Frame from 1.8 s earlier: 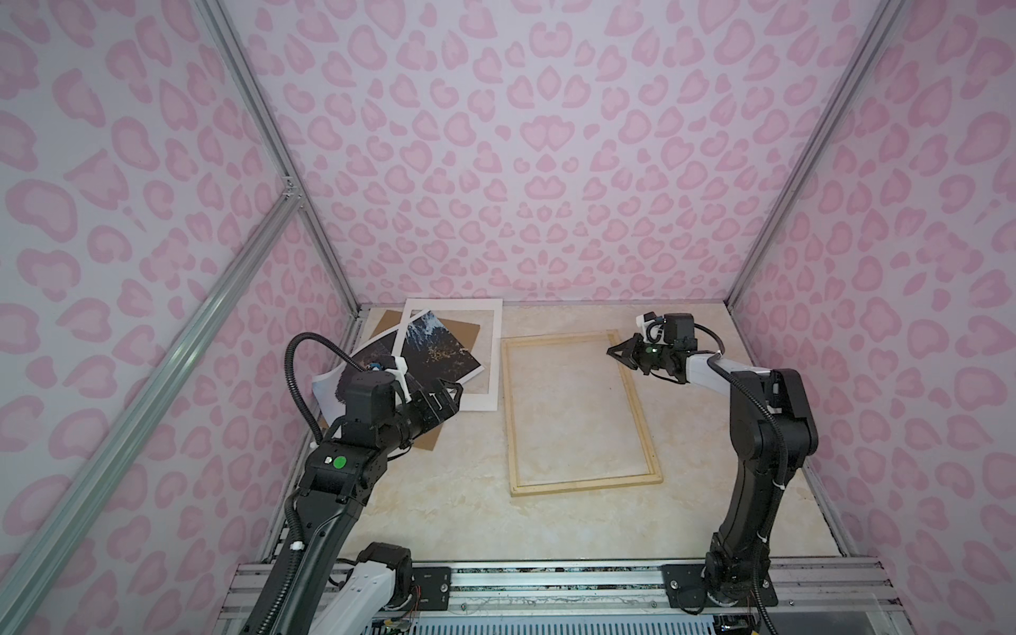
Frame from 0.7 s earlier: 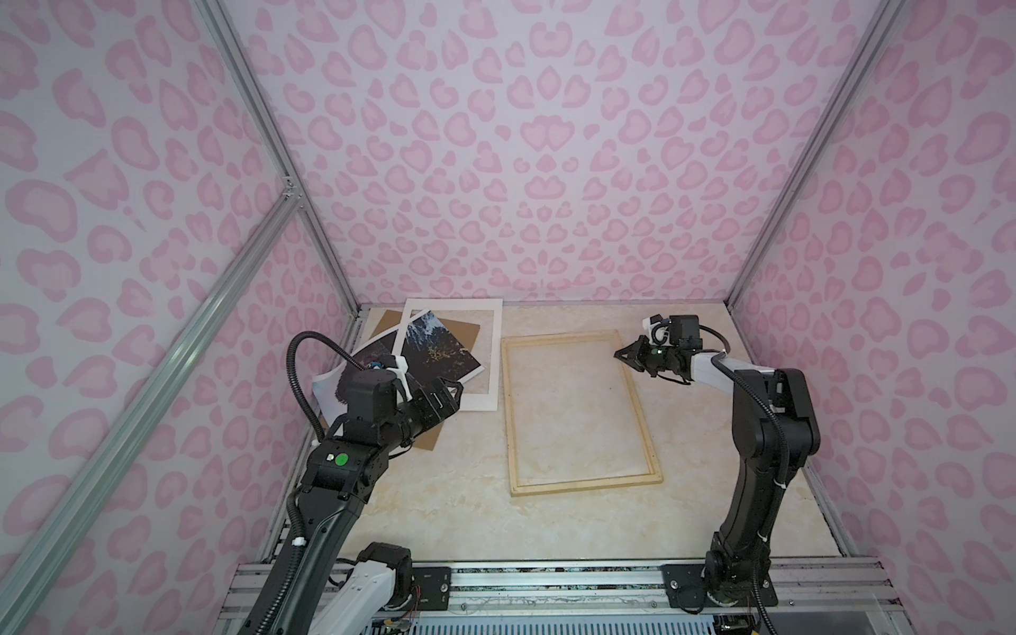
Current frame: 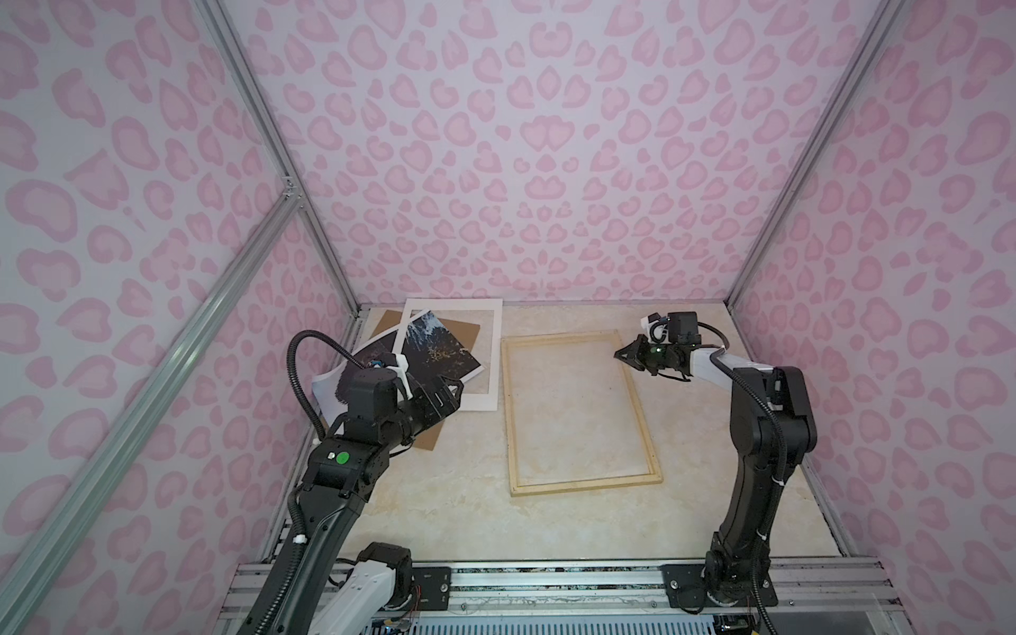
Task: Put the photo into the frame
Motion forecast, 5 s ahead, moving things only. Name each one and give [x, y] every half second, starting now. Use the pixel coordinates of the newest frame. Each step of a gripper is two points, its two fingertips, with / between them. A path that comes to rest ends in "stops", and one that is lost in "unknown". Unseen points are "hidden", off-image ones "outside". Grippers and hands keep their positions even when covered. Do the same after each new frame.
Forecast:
clear plastic pane: [571, 408] [571, 408] [573, 410] [573, 410] [571, 413] [565, 412] [555, 411] [555, 412] [554, 413] [552, 408] [526, 385]
white mat board: [449, 354] [449, 354] [449, 354] [449, 354] [449, 354] [442, 354] [431, 354] stops
robot's left gripper: [430, 405]/[461, 384] [430, 405]/[462, 384] [431, 406]/[463, 385] [432, 407]/[464, 385] [460, 418]/[495, 402] [495, 434]/[529, 422] [497, 429]/[527, 412] [497, 439]/[527, 422] [499, 437]/[528, 420] [503, 405]/[530, 388] [429, 365]/[467, 348]
robot's right gripper: [616, 354]/[617, 354] [617, 355]/[618, 355] [618, 359]/[619, 359] [620, 359]/[621, 360] [621, 365]/[622, 366] [608, 357]/[609, 357] [587, 355]/[588, 355] [579, 359]/[589, 367] [580, 386]/[593, 393] [586, 385]/[587, 386] [521, 343]/[521, 343]

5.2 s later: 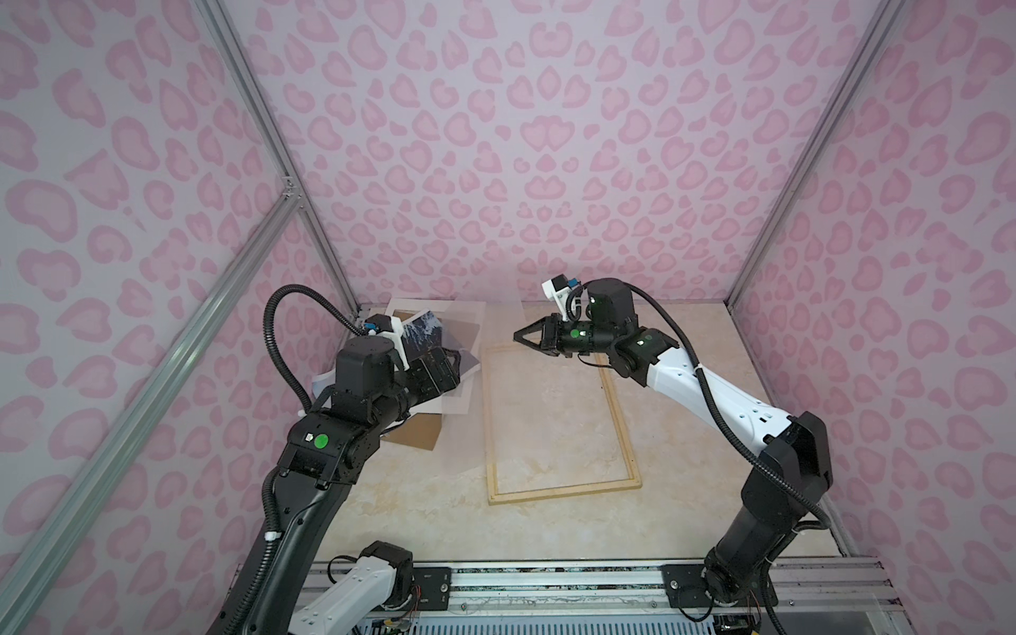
clear plastic pane: [505, 381] [542, 405] [556, 413] stops
robot's left gripper: [418, 371]/[458, 354] [423, 383]/[463, 366] [435, 395]/[472, 380] [438, 399]/[475, 384] [439, 399]/[476, 383] [440, 399]/[476, 383] [440, 400]/[477, 384] [442, 399]/[478, 383] [442, 401]/[478, 385] [451, 438]/[487, 422] [473, 452]/[507, 439]
robot's right gripper: [515, 335]/[516, 335] [580, 377]/[580, 377] [590, 384]/[591, 385] [590, 377]/[591, 377] [591, 376]/[592, 376] [592, 381]/[593, 381] [595, 380]/[595, 381] [596, 380]/[597, 381] [594, 383]/[595, 384] [592, 383]/[593, 384] [591, 371]/[592, 372]

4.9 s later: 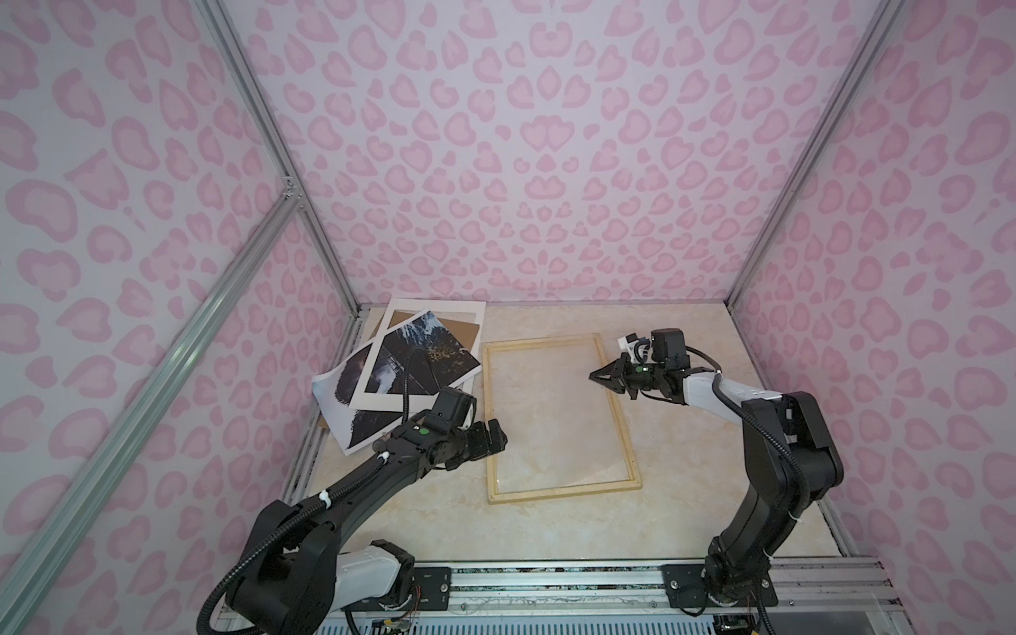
clear plastic pane: [556, 411] [552, 405] [552, 403] [548, 388] [515, 373] [536, 395] [550, 405] stops
robot's left gripper: [471, 453]/[506, 439] [478, 449]/[512, 434] [482, 444]/[514, 429] [477, 426]/[509, 410] [425, 381]/[459, 362] [427, 393]/[461, 373] [432, 400]/[465, 381] [436, 403]/[469, 383] stops
robot's right gripper: [591, 375]/[591, 376] [589, 358]/[589, 359] [588, 357]/[588, 358] [582, 343]/[583, 344] [514, 314]/[515, 315] [559, 361]/[559, 362] [579, 374]/[579, 375] [589, 372]/[590, 373] stops

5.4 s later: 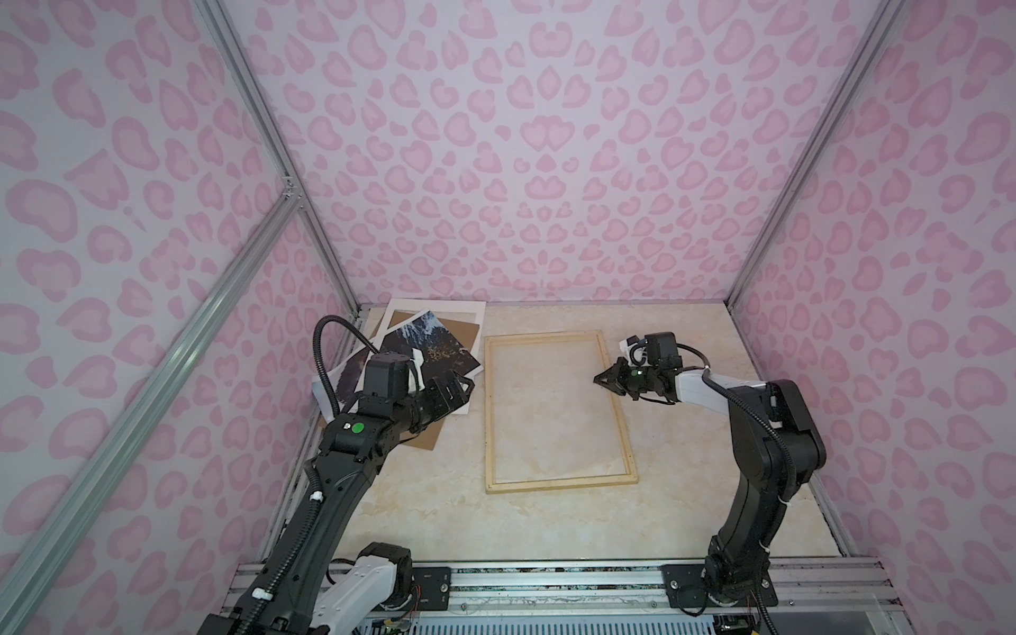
robot's left gripper: [440, 404]/[472, 383] [442, 403]/[473, 382] [442, 404]/[474, 383] [443, 405]/[474, 384] [443, 406]/[475, 386] [447, 416]/[478, 395] [448, 418]/[479, 397] [449, 419]/[480, 399] [449, 418]/[480, 398] [457, 434]/[489, 415] [471, 441]/[503, 424]
robot's right gripper: [595, 378]/[596, 379] [596, 379]/[597, 380] [597, 380]/[597, 381] [597, 382]/[598, 382] [596, 384]/[597, 385] [597, 387]/[597, 387] [597, 389]/[603, 394] [598, 386]/[611, 397] [607, 387]/[627, 404] [608, 382]/[636, 395] [599, 369]/[618, 377]

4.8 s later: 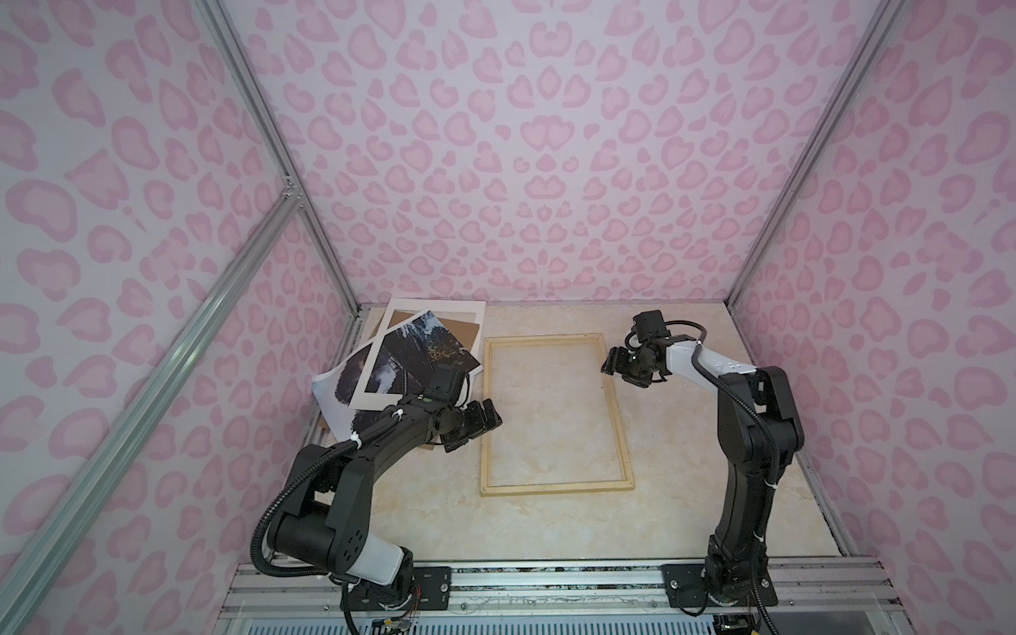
light wooden picture frame: [551, 413] [551, 413] [551, 413] [551, 413] [553, 413] [554, 413] [560, 417] [565, 422] stops
clear plastic pane: [551, 413] [551, 413] [551, 413] [551, 413] [553, 413] [554, 413] [560, 417] [565, 422] stops
robot's left gripper: [468, 438]/[500, 421] [476, 442]/[508, 425] [480, 439]/[511, 423] [482, 438]/[513, 422] [486, 436]/[517, 421] [485, 438]/[516, 422] [490, 438]/[520, 421] [494, 435]/[524, 417] [499, 417]/[529, 399] [491, 402]/[523, 389] [492, 396]/[510, 387]
robot's right gripper: [602, 369]/[624, 378] [597, 348]/[621, 359] [597, 335]/[620, 347] [600, 343]/[621, 352] [595, 344]/[618, 354] [594, 344]/[619, 356] [598, 360]/[613, 367] [597, 365]/[616, 375] [598, 365]/[629, 379] [609, 372]/[637, 382] [604, 375]/[629, 385]

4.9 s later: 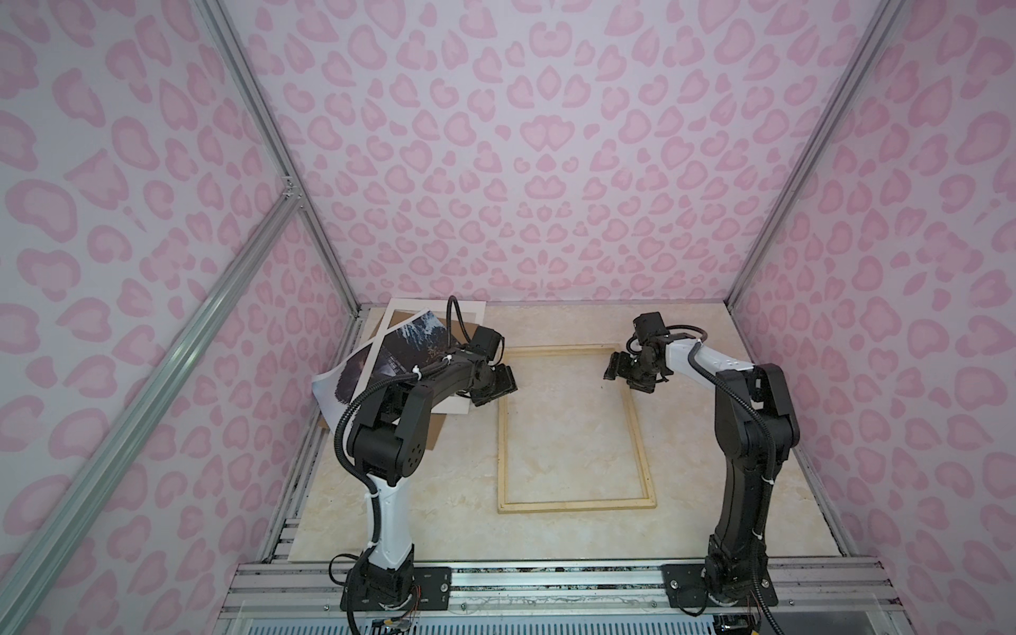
light wooden picture frame: [570, 427] [571, 422] [573, 418] [567, 413] [553, 405] [558, 400] [573, 387] [588, 387] [604, 384] [613, 388] [614, 392]
clear plastic pane: [570, 427] [571, 422] [573, 418] [567, 413] [553, 405] [558, 400] [573, 387] [588, 387] [604, 384] [613, 388] [614, 392]
robot's left gripper: [491, 397]/[514, 388] [499, 390]/[515, 382] [507, 382]/[524, 360] [506, 392]/[521, 369] [503, 402]/[520, 378] [517, 384]/[523, 363] [525, 377]/[529, 359] [544, 368]/[549, 351] [557, 367]/[568, 352] [545, 373]/[570, 353] [464, 446]/[492, 423]
robot's right gripper: [605, 376]/[630, 385] [602, 373]/[624, 384] [614, 371]/[627, 379] [619, 378]/[622, 381] [622, 381]/[623, 382] [614, 374]/[628, 389] [619, 370]/[647, 385] [638, 364]/[666, 384] [644, 373]/[676, 392] [639, 369]/[672, 385] [577, 388]/[608, 389]

